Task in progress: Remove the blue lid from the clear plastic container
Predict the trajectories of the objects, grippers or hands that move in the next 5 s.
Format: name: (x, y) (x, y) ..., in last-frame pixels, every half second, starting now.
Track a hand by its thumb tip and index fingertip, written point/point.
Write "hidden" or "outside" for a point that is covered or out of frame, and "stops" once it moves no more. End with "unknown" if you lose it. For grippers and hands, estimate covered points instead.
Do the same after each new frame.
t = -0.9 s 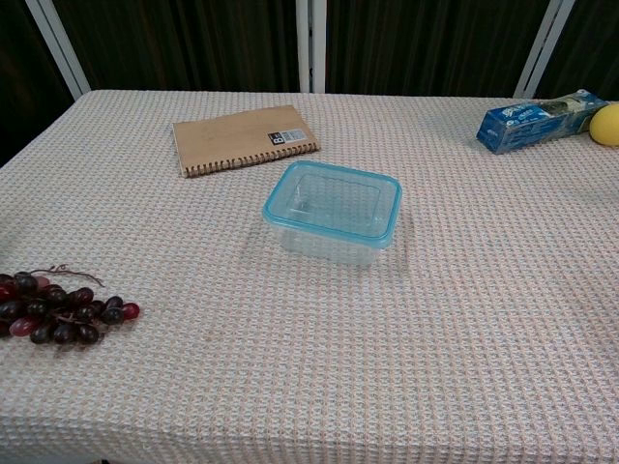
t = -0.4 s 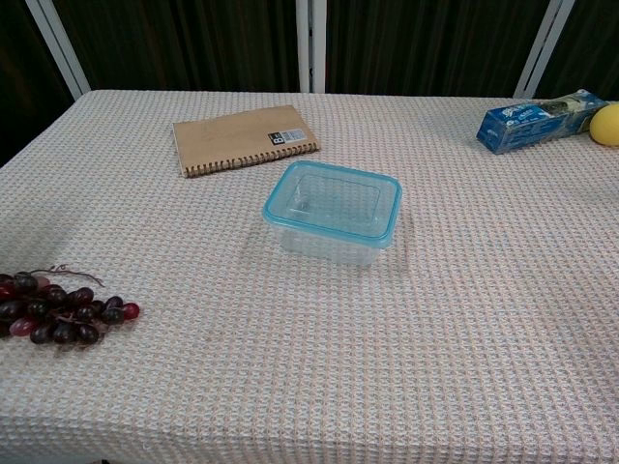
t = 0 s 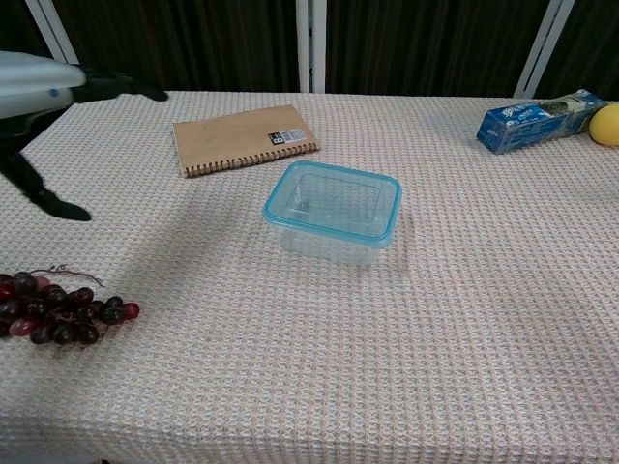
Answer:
blue plastic lid: (334, 201) (334, 201) (335, 201) (338, 200) (341, 200) (341, 199) (341, 199) (340, 198) (338, 193) (338, 190) (340, 188)
left robot hand: (89, 218)/(166, 98) (257, 229)/(325, 135) (289, 239)/(346, 159) (297, 239)/(346, 165) (305, 240)/(347, 167) (307, 241)/(344, 166) (307, 241)/(344, 166) (306, 241)/(344, 166) (303, 242)/(341, 168) (305, 243)/(342, 168) (308, 244)/(344, 168)
right robot hand: outside outside outside (613, 190)/(571, 53) (473, 237)/(418, 149) (407, 253)/(361, 188) (396, 250)/(355, 192) (390, 245)/(352, 189) (388, 232)/(353, 177) (389, 221)/(358, 166) (392, 212)/(364, 158)

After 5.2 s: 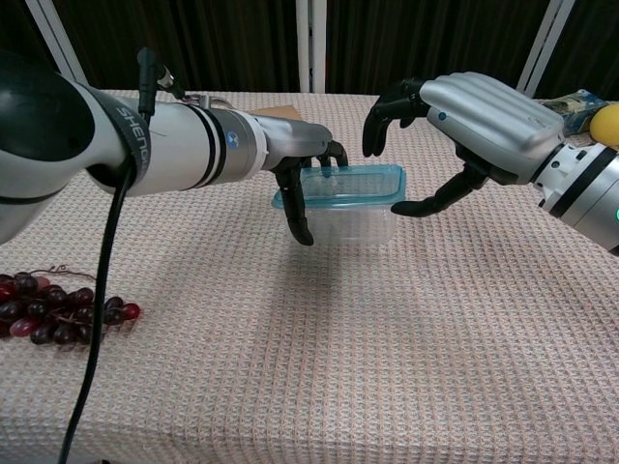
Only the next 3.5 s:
blue plastic lid: (340, 187) (342, 173) (349, 177) (351, 161) (383, 111) (441, 126) (440, 180) (440, 181)
clear plastic container: (340, 207) (342, 213) (348, 215) (347, 218) (342, 225) stops
left robot hand: (309, 244)/(344, 168) (310, 246)/(348, 168) (311, 246)/(353, 159) (284, 229)/(327, 142) (199, 182)/(236, 89) (103, 142)/(126, 36) outside outside
right robot hand: (393, 209)/(367, 155) (396, 176)/(373, 147) (385, 188)/(371, 170) (385, 162)/(381, 153) (413, 106)/(410, 95) (473, 118)/(462, 92) (517, 165)/(475, 75) outside

